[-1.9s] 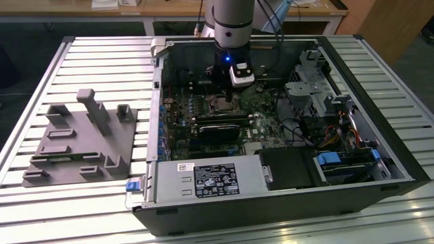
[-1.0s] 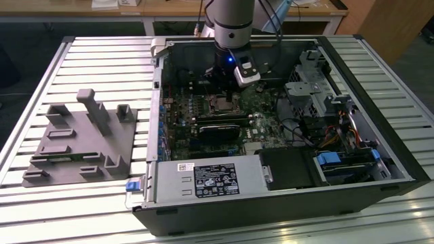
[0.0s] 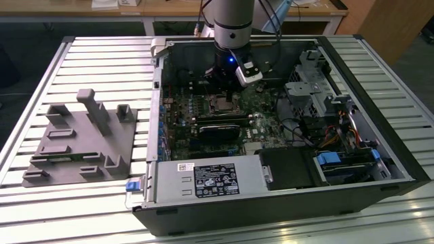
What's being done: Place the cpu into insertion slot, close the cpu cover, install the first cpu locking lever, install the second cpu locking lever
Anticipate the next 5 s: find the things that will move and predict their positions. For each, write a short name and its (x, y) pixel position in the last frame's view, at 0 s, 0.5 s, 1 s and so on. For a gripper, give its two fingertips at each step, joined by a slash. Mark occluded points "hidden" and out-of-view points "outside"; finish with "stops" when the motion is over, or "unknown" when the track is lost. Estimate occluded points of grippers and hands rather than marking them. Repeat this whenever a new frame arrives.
gripper: (230, 103)/(230, 103) (229, 104)/(229, 104) (228, 104)/(228, 104) (228, 105)/(228, 105) (227, 105)/(227, 105) (227, 104)/(227, 104) (227, 104)/(227, 104) (225, 105)/(225, 105) (222, 105)/(222, 105) (220, 105)/(219, 105) (218, 105)/(217, 105)

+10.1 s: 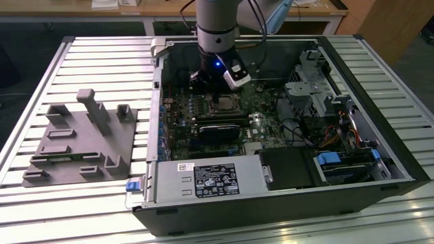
metal CPU socket cover: (214, 102) (216, 102) (218, 102) (221, 102) stops
gripper: (217, 104)/(217, 104) (217, 103)/(217, 103) (218, 102)/(218, 103) (223, 102)/(222, 102) (225, 102)/(225, 102) (227, 102)/(227, 102) (227, 101)/(227, 101) (227, 100)/(227, 100) (228, 97)/(227, 97) (228, 94)/(228, 94) (228, 91)/(228, 91)

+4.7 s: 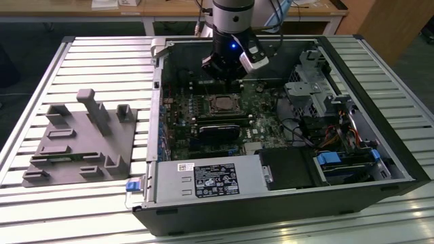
gripper: (228, 93)/(228, 93) (228, 91)/(228, 91) (228, 90)/(228, 90) (228, 90)/(228, 90) (228, 90)/(228, 90) (228, 90)/(227, 90) (224, 90)/(224, 90) (221, 91)/(220, 91) (216, 91)/(216, 91) (211, 92)/(210, 92) (206, 92)/(206, 92)

